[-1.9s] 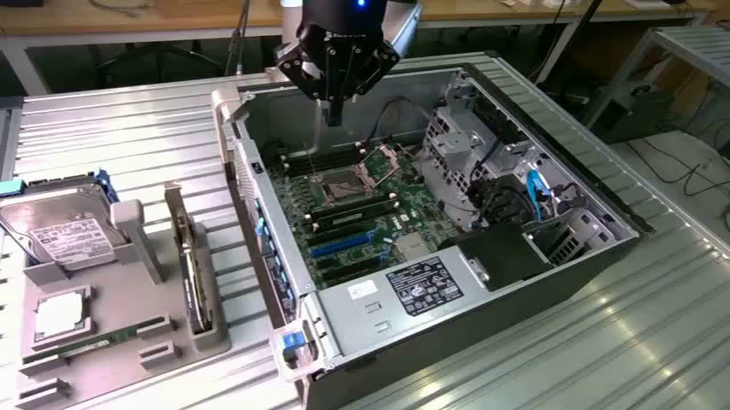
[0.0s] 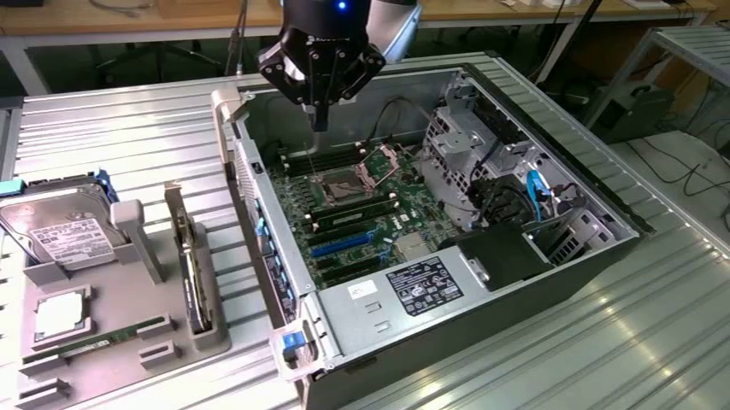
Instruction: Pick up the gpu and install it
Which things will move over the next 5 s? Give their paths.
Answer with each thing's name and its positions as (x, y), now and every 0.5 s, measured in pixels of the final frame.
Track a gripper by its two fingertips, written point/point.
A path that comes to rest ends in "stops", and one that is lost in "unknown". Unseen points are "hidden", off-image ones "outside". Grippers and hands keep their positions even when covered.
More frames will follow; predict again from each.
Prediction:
gripper: (320, 126)/(319, 126) (318, 131)/(317, 131) (317, 133)/(316, 133) (314, 133)/(314, 133) (311, 134)/(310, 134) (307, 137)/(306, 137) (303, 139)/(303, 139) (299, 142)/(298, 142) (294, 146)/(294, 146) (290, 149)/(290, 149) (286, 153)/(285, 153)

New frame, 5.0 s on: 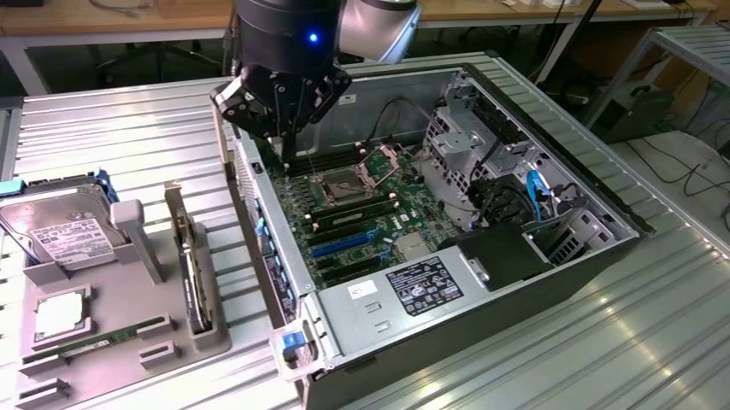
gripper: (286, 153)/(285, 153) (280, 157)/(280, 158) (276, 161)/(276, 161) (273, 165)/(272, 166) (269, 171)/(269, 171) (261, 174)/(260, 174) (260, 175)/(260, 176) (260, 176)/(259, 176) (251, 178)/(251, 178) (233, 182)/(233, 182) (224, 184)/(224, 184)

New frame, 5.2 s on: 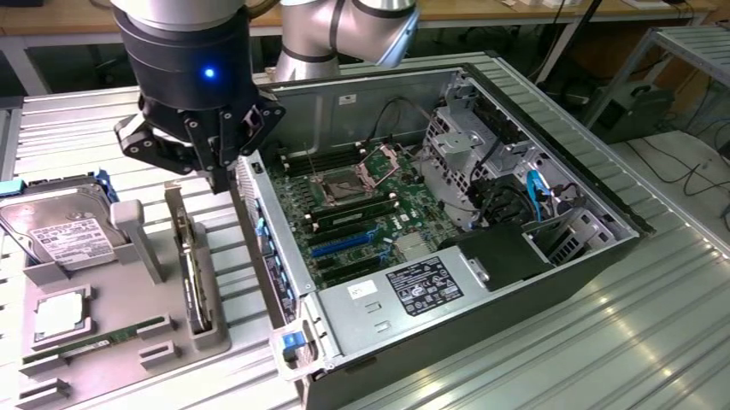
gripper: (220, 185)/(220, 185) (211, 188)/(210, 188) (200, 190)/(200, 190) (189, 193)/(189, 193) (179, 195)/(179, 195) (163, 198)/(162, 199) (151, 201)/(150, 201) (150, 201)/(149, 201) (150, 201)/(149, 201) (150, 201)/(149, 201) (160, 199)/(139, 204)

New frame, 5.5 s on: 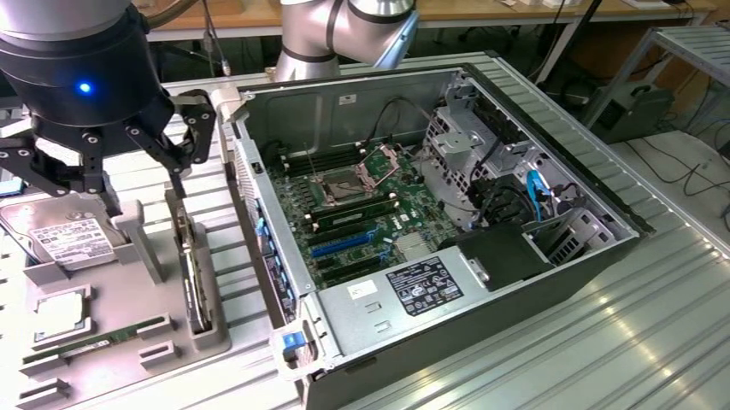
gripper: (175, 193)/(122, 207) (178, 192)/(118, 208) (181, 199)/(122, 213) (184, 206)/(125, 221) (186, 213)/(129, 228) (188, 219)/(132, 234) (190, 225)/(135, 239) (192, 230)/(138, 245) (193, 235)/(141, 250) (195, 241)/(144, 255) (199, 245)/(149, 260)

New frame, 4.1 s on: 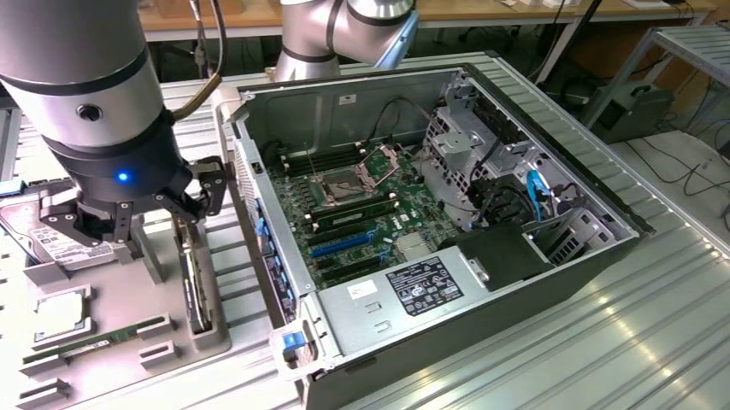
gripper: (194, 236)/(141, 251) (195, 242)/(144, 256) (200, 246)/(150, 260) (204, 253)/(154, 268) (206, 258)/(158, 272) (210, 260)/(163, 273) (212, 262)/(165, 275) (212, 263)/(166, 275) (213, 266)/(168, 278) stops

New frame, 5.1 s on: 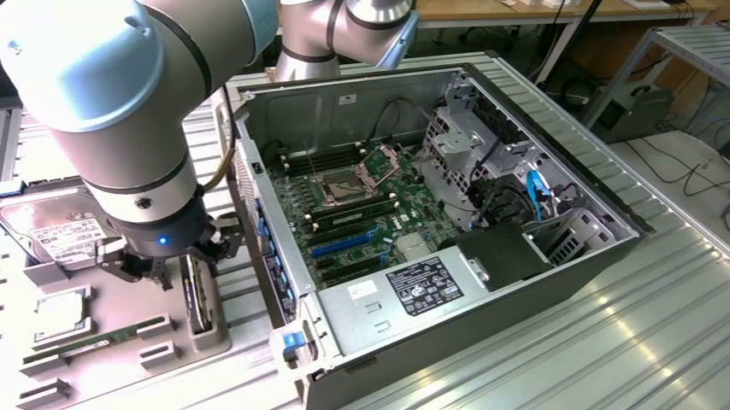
graphics card: (192, 266) (192, 266) (192, 266) (192, 266) (192, 266) (192, 266) (192, 266) (191, 265) (190, 263) (184, 253) (177, 241)
gripper: (214, 271)/(171, 283) (206, 274)/(180, 281) (205, 275)/(179, 281) (205, 275)/(179, 281) (201, 276)/(183, 281) (201, 276)/(185, 280) (202, 276)/(186, 280) (202, 275)/(186, 280) (199, 268)/(183, 273) (195, 257)/(178, 261) (190, 244)/(172, 248)

